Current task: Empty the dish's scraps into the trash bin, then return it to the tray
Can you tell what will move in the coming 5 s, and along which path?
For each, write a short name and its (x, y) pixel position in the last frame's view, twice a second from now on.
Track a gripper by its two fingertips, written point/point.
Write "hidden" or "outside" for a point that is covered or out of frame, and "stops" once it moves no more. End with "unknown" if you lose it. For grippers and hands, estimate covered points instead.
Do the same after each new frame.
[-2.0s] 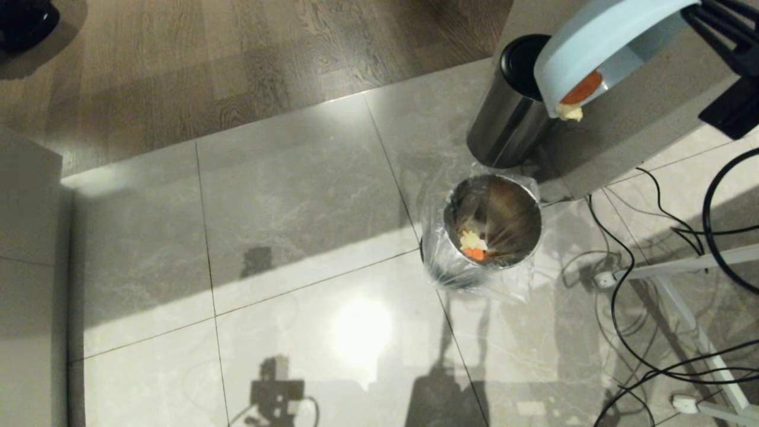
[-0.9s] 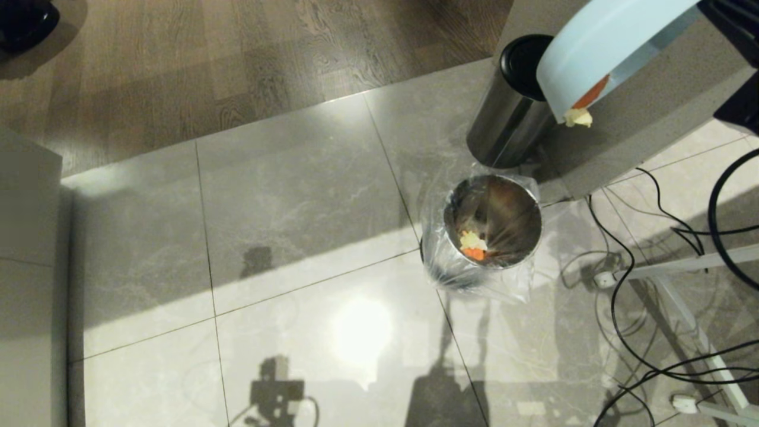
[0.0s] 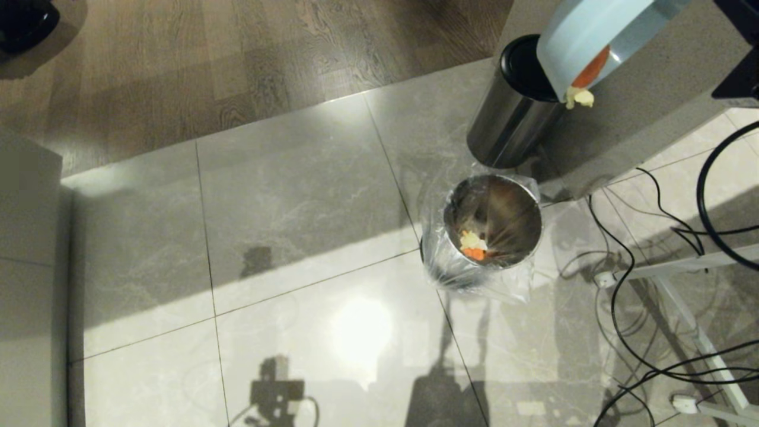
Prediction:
light blue bowl: (610, 24) (610, 14) (612, 12) (610, 15) (594, 23) (576, 20) (563, 15) (551, 20) (535, 28) (530, 17) (534, 7)
pale yellow food scrap: (579, 97) (582, 96) (503, 212) (473, 240) stops
orange carrot slice: (591, 66) (597, 63) (554, 191) (666, 270) (728, 279) stops

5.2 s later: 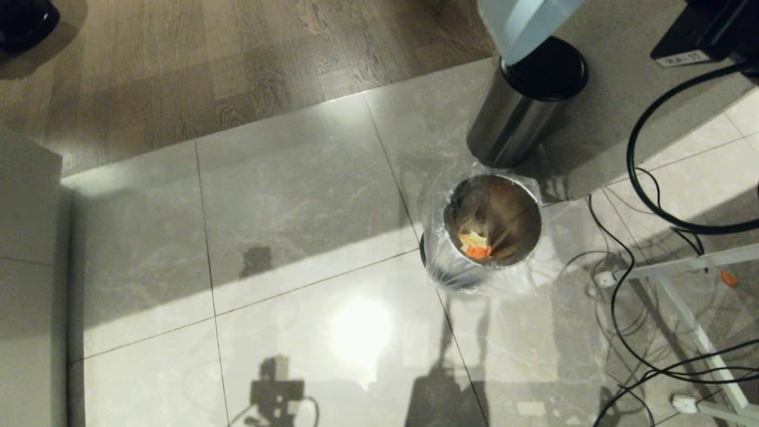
light blue bowl: (536, 4) (546, 1) (548, 15) (527, 79) (519, 172) (541, 218) (573, 237) (605, 255) (637, 289) (677, 337) (713, 380)
orange carrot slice: hidden (527, 197) (494, 237) (480, 253) stops
robot's right gripper: outside outside outside (589, 19)/(590, 17) (546, 161)/(547, 160) (566, 208)/(568, 207) (597, 218)/(598, 218) (636, 245)/(637, 245) (687, 286)/(688, 286) (729, 330)/(731, 330) outside

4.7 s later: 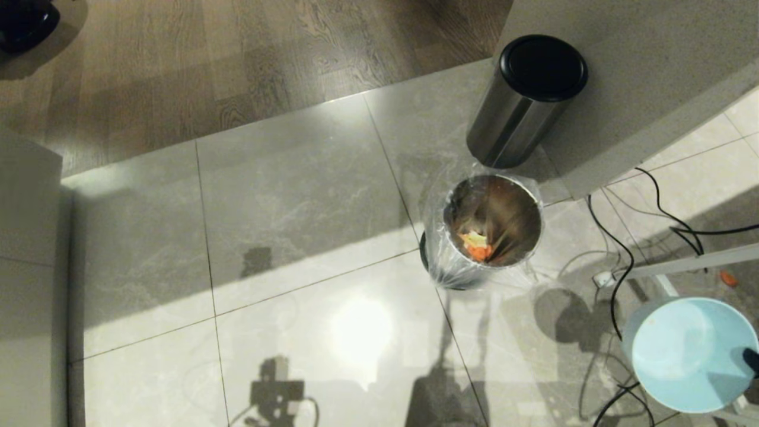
light blue bowl: (691, 353) (722, 388) (742, 402) (746, 407) stops
pale yellow food scrap: (473, 240) (473, 240) (473, 240) (473, 240) (473, 240) (473, 240) (473, 240) (473, 240) (472, 245) (469, 258) (466, 274)
orange carrot slice: (728, 279) (728, 279) (728, 279) (728, 279) (728, 279) (728, 279) (728, 279) (728, 279) (724, 284) (715, 296) (705, 312)
orange carrot slice: (480, 253) (480, 253) (480, 253) (480, 253) (480, 253) (480, 253) (480, 253) (480, 253) (478, 257) (475, 269) (473, 278)
robot's right gripper: (749, 352)/(751, 352) outside outside outside stops

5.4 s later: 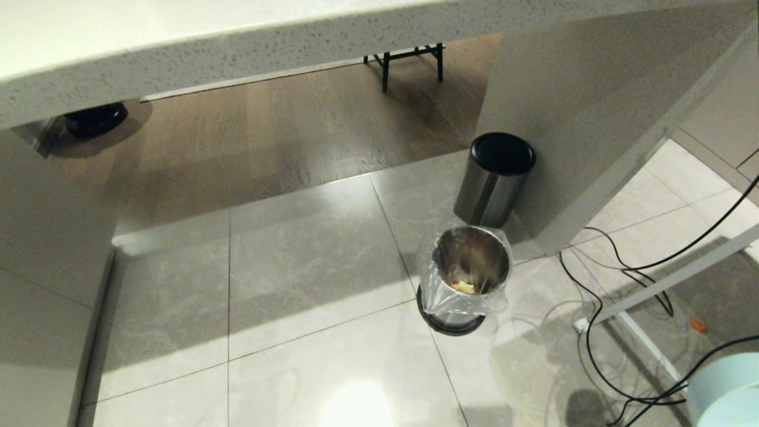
light blue bowl: (750, 410) (750, 410) (750, 410) (745, 415) (738, 421) stops
orange carrot slice: (699, 325) (693, 342) (687, 356) (685, 363) (685, 365) (685, 365) (689, 368) hidden hidden hidden hidden

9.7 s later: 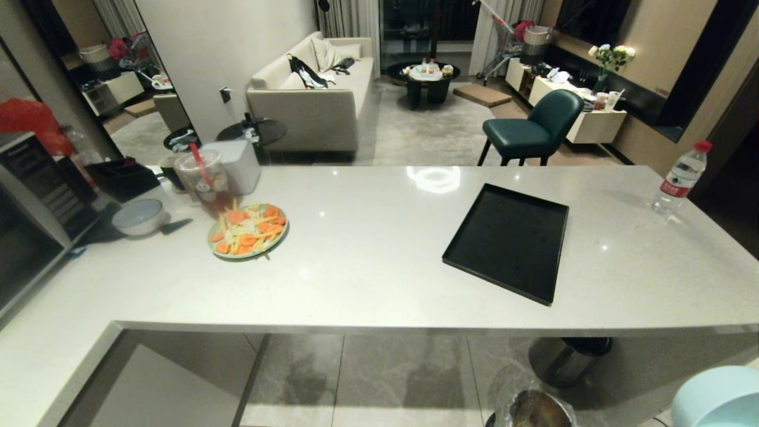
light blue bowl: (736, 422) (733, 380) (666, 274) (578, 206) (537, 223) (526, 241) (522, 247) stops
robot's right gripper: outside outside (718, 270)/(720, 270) (603, 196)/(604, 197) (565, 241)/(567, 242) (554, 248)/(555, 249) (548, 257)/(549, 257) (540, 239)/(566, 255) (565, 198)/(612, 216) (647, 224)/(699, 234) outside

